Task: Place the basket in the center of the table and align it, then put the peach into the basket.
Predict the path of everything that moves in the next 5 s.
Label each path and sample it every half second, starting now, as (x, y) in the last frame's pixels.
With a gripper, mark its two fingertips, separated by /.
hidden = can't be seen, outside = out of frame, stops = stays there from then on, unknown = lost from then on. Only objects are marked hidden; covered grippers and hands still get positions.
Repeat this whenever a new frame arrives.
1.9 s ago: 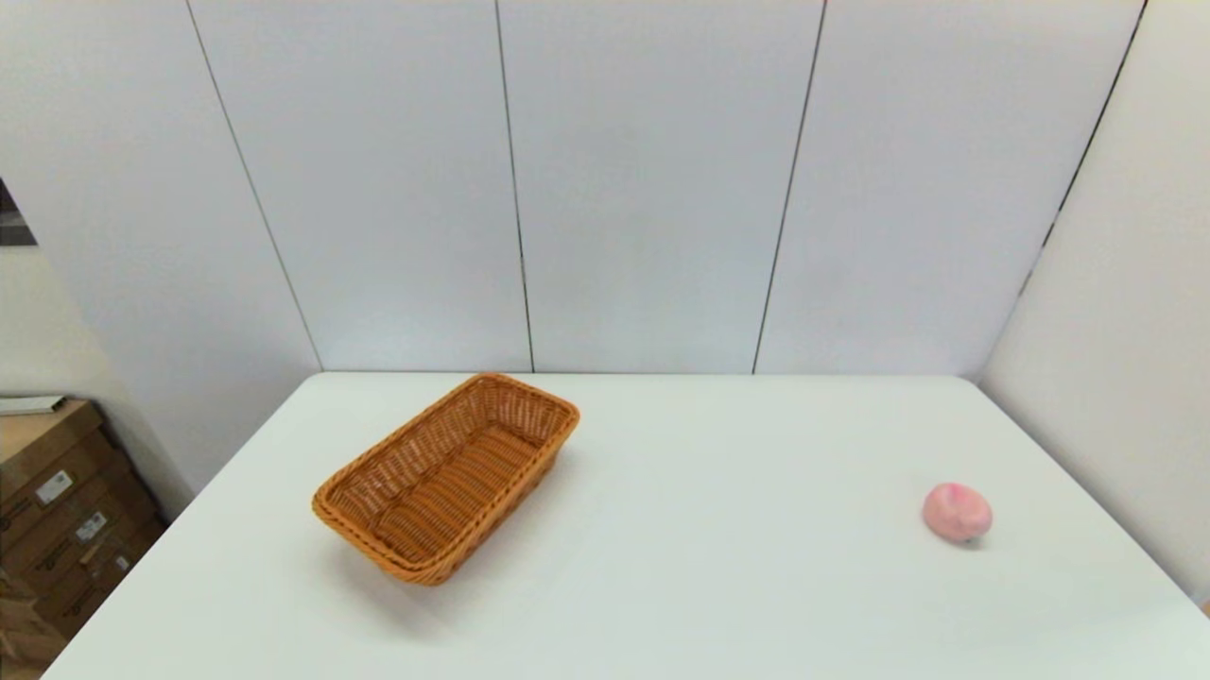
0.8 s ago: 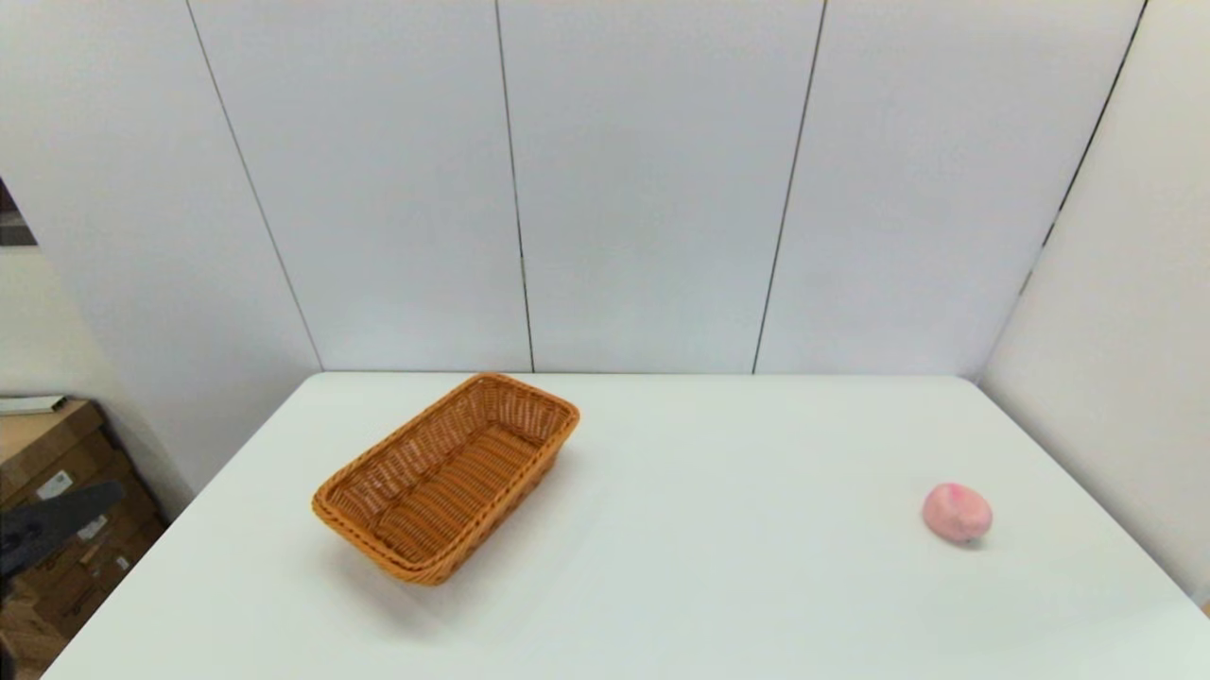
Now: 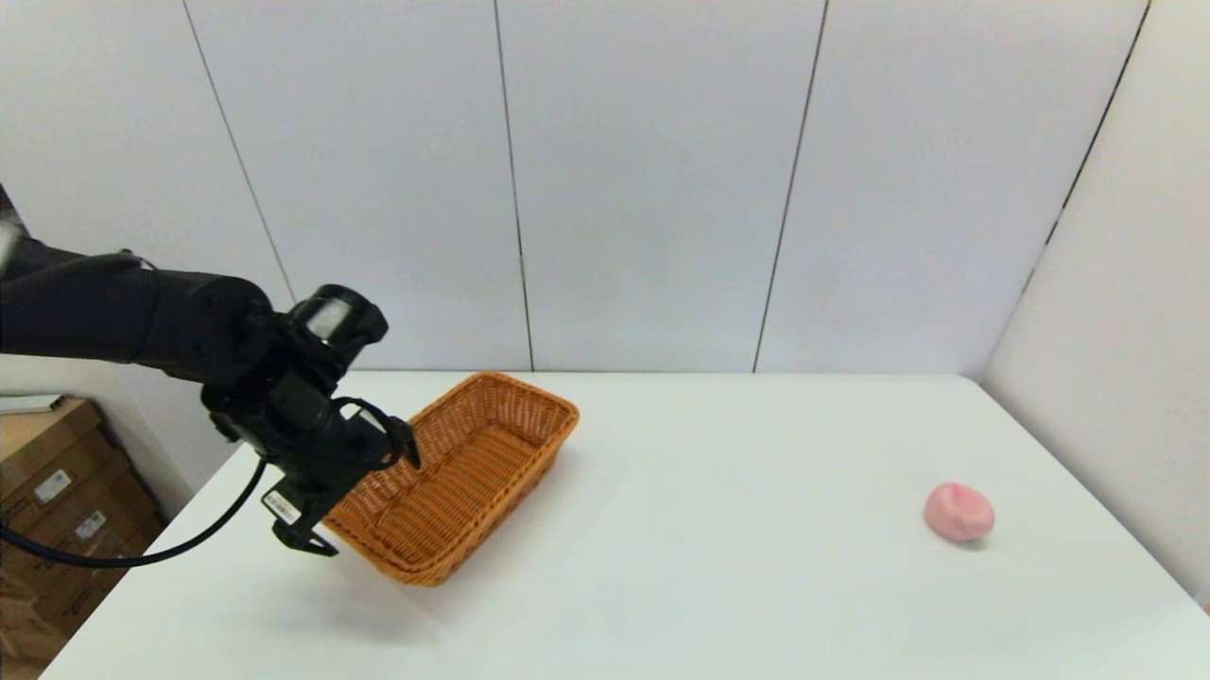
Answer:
brown wicker basket: (448, 478) (448, 478) (448, 478) (448, 478) (474, 468) (543, 466) (612, 471) (654, 517) (683, 534) (693, 548) (697, 557)
robot's left gripper: (329, 542)/(406, 461) (348, 568)/(424, 491) (357, 575)/(429, 500) (367, 575)/(421, 519) (386, 552)/(395, 542) (396, 515)/(405, 506) (474, 510)/(485, 503) (519, 533)/(529, 528) (548, 546)/(558, 543) (563, 552)/(574, 550) (566, 564)/(576, 562)

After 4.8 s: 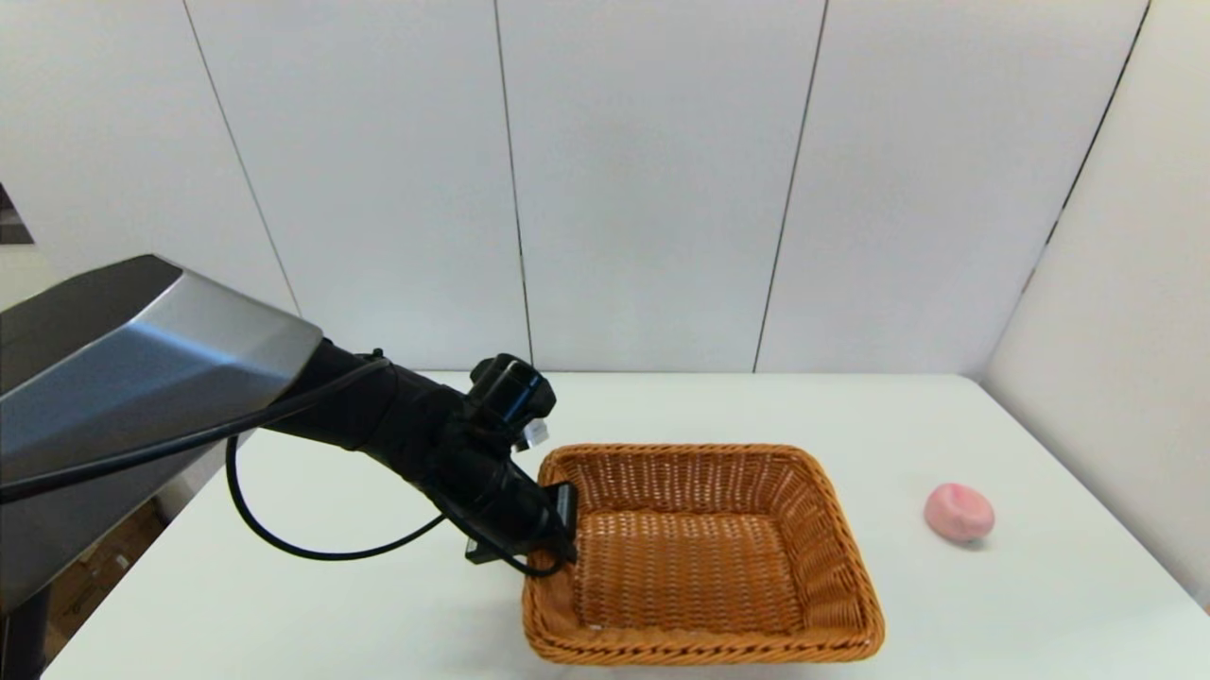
robot's left gripper: (564, 558)/(574, 556) (566, 569)/(576, 567) (550, 575)/(593, 566) (521, 514)/(590, 502) (328, 375)/(423, 364) outside outside outside outside stops
robot's right gripper: outside outside outside outside outside outside outside outside outside (1047, 569)/(1169, 566) (932, 473)/(1027, 479)

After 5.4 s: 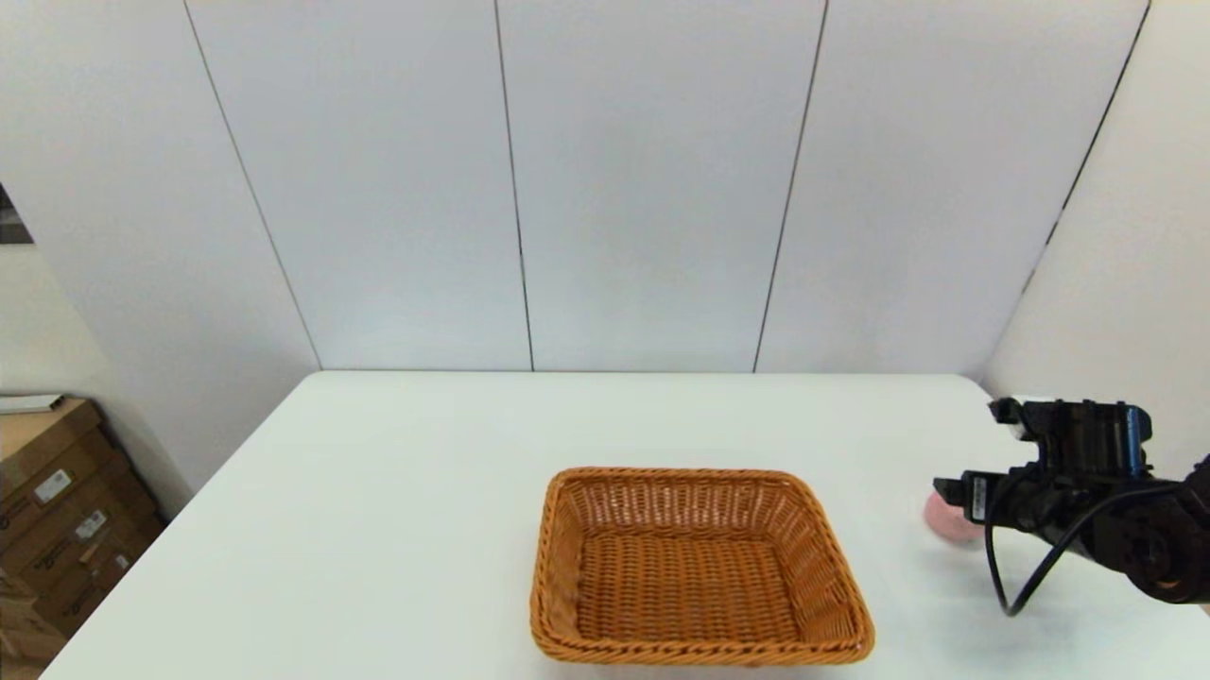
pink peach: (957, 512) (961, 514) (965, 516) (973, 493) (980, 383) (858, 359) (710, 462) (666, 519) (666, 522) (672, 537) (686, 563)
robot's right gripper: (939, 489)/(1031, 499) (938, 523)/(1030, 533) (969, 534)/(987, 536) (982, 522)/(985, 523) (995, 381)/(998, 381) (857, 371)/(860, 370) (708, 489)/(711, 488) (674, 541)/(676, 539) (675, 543)/(677, 541) (664, 550)/(692, 530) (666, 504)/(732, 467)

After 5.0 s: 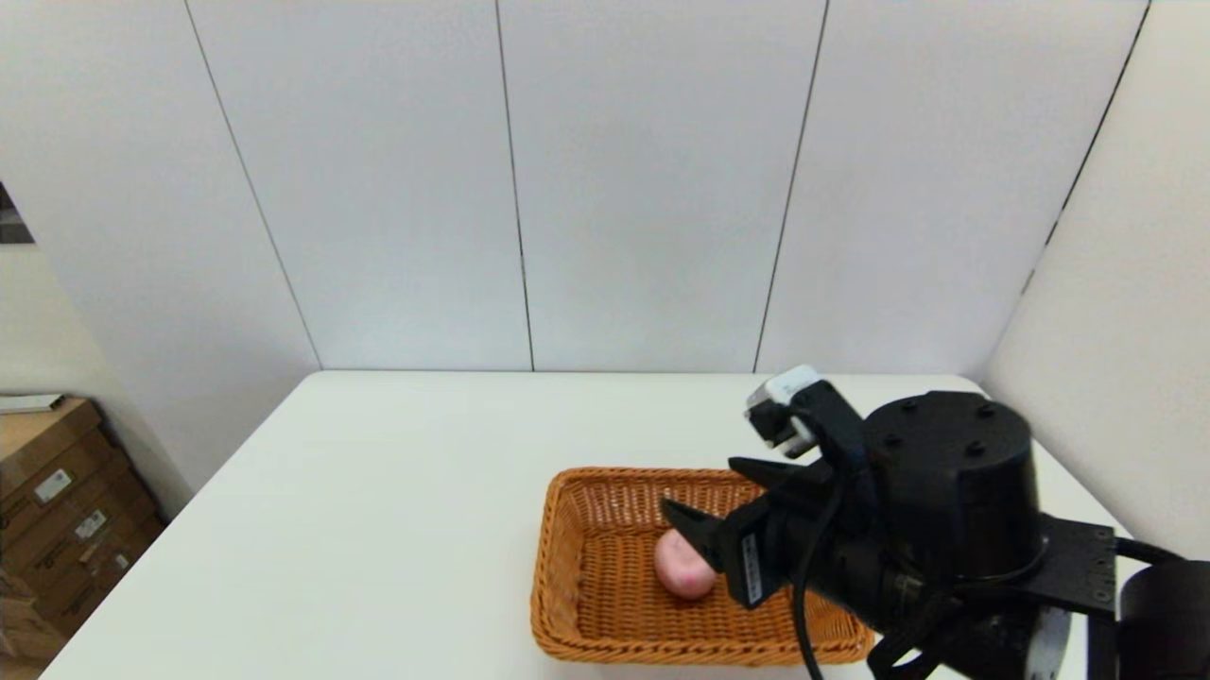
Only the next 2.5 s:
robot's right gripper: (666, 504)/(732, 467) (927, 382)/(1027, 360) outside outside outside outside

